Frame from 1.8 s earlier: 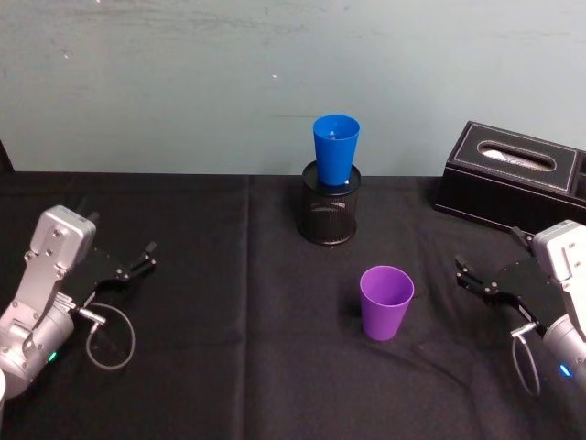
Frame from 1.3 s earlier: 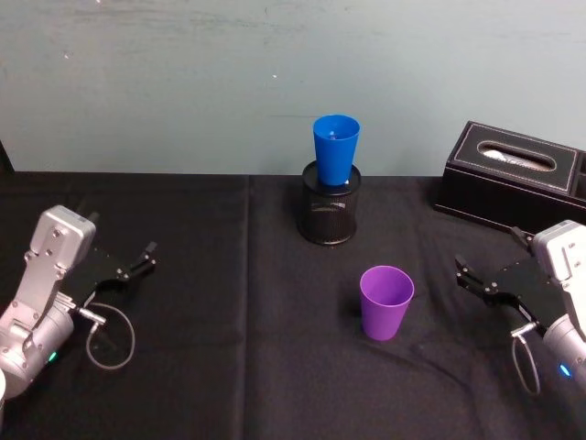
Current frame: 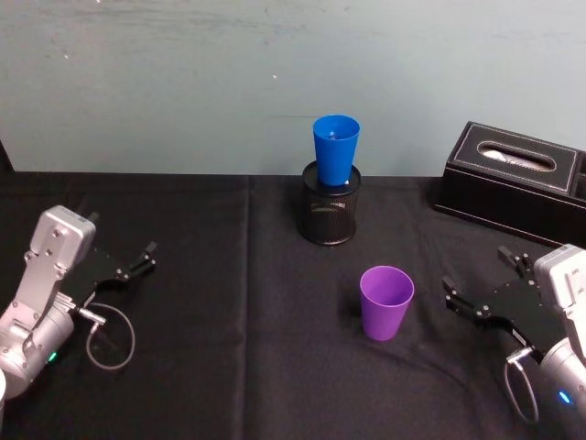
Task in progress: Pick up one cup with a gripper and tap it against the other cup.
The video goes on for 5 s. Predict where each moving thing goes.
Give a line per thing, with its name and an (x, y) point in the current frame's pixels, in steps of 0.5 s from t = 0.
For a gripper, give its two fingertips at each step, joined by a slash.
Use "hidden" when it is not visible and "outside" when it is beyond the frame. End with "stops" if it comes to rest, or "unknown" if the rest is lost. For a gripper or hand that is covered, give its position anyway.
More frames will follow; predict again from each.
robot's right gripper: (447, 284)/(498, 254) (435, 306)/(485, 275) (418, 322)/(467, 290) (395, 332)/(443, 298) (388, 325)/(435, 295) (381, 323)/(427, 294) (375, 324)/(421, 293) (375, 324)/(420, 293) (375, 324)/(421, 293) (370, 319)/(416, 289) (363, 311)/(407, 281)

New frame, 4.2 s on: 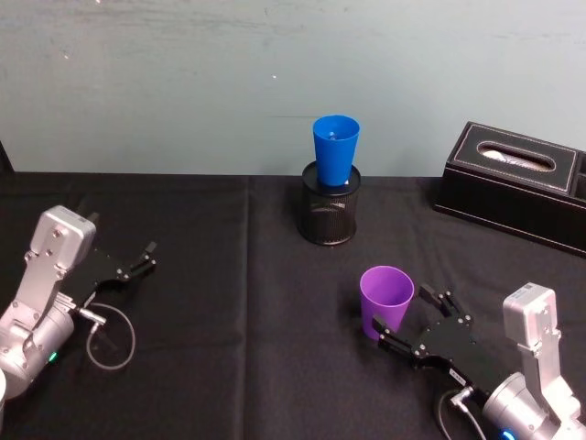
purple cup: (385, 302) (385, 302) (385, 302) (385, 302) (386, 302) (386, 301) (386, 301) (387, 300) (387, 296) (388, 289) (393, 269)
robot's right gripper: (374, 322)/(420, 292) (367, 316)/(412, 286) (360, 310)/(404, 280) (356, 307)/(400, 277) (357, 308)/(400, 277) (361, 303)/(394, 280) (362, 303)/(394, 280) (362, 303)/(394, 280) (362, 302)/(394, 280) (363, 293)/(396, 270) (367, 273)/(400, 251)

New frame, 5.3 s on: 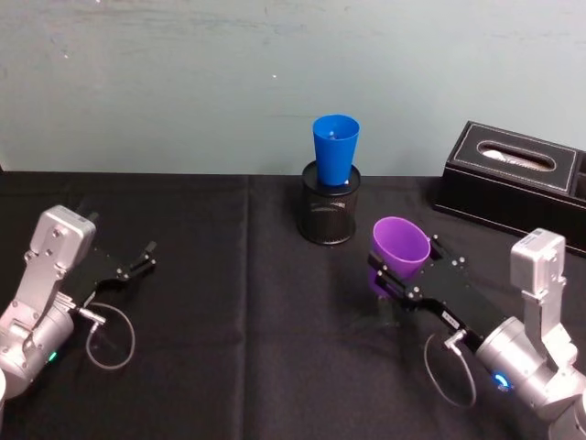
purple cup: (397, 256) (400, 251) (400, 250) (400, 251) (399, 248) (395, 235) (389, 216) (382, 193) (373, 173) (365, 165) (361, 160)
robot's right gripper: (372, 257)/(406, 235) (374, 252)/(409, 229) (374, 252)/(408, 230) (374, 253)/(408, 231) (374, 253)/(408, 231) (370, 244)/(405, 222) (361, 216)/(395, 196) (357, 194)/(391, 176) (347, 172)/(381, 153) (340, 165)/(374, 146) (337, 161)/(370, 142)

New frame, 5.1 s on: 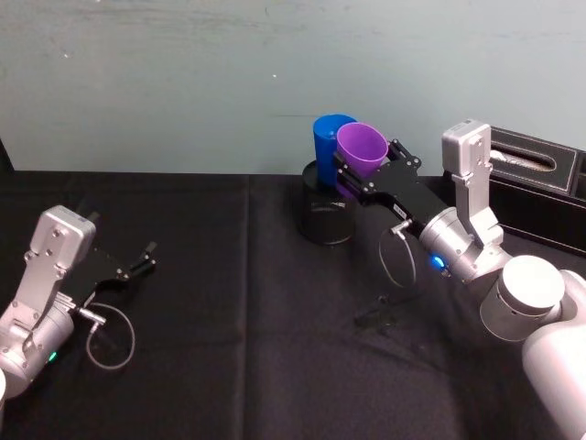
purple cup: (360, 159) (358, 155) (363, 157) (367, 159) (371, 163) (375, 169) (378, 176) stops
robot's right gripper: (336, 159)/(369, 140) (334, 155)/(367, 136) (333, 154)/(366, 135) (340, 157)/(373, 139) (347, 166)/(381, 147) (355, 179)/(389, 160) stops

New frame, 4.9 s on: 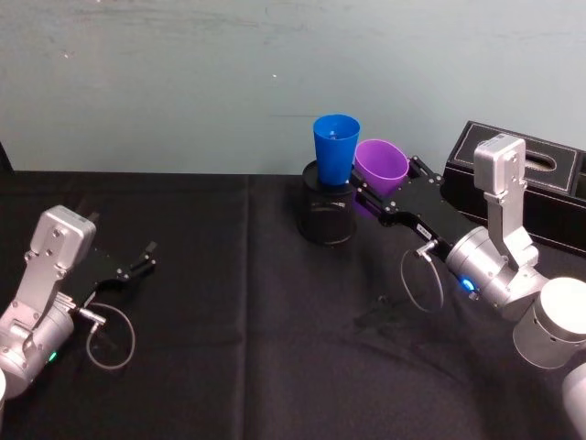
purple cup: (379, 177) (379, 177) (379, 177) (378, 183) (380, 210) (381, 240) (380, 267) (385, 278) (387, 285) (383, 290) (383, 292)
robot's right gripper: (354, 177)/(387, 158) (354, 177)/(387, 158) (354, 177)/(387, 158) (352, 181)/(386, 160) (354, 211)/(387, 189) (355, 243)/(388, 219) (356, 270)/(389, 246) (362, 281)/(394, 260) (363, 288)/(395, 267) (360, 292)/(392, 270) (358, 294)/(394, 269)

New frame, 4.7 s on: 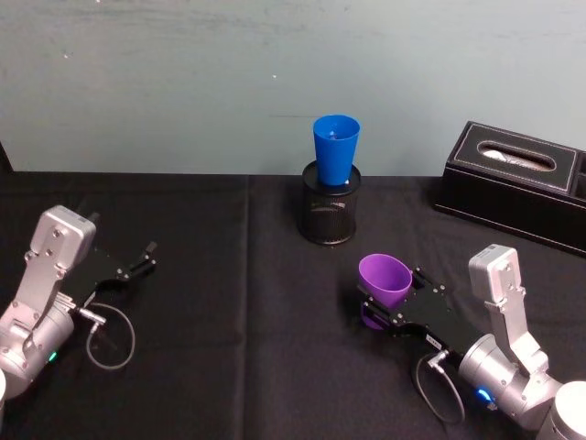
robot's right gripper: (360, 292)/(391, 270) (355, 296)/(397, 268) (355, 293)/(398, 264) (354, 285)/(397, 254) (361, 269)/(406, 238) (363, 264)/(408, 233) (362, 265)/(408, 234) (369, 257)/(416, 229) (397, 239)/(448, 219) (412, 240)/(464, 224) (421, 246)/(473, 232)

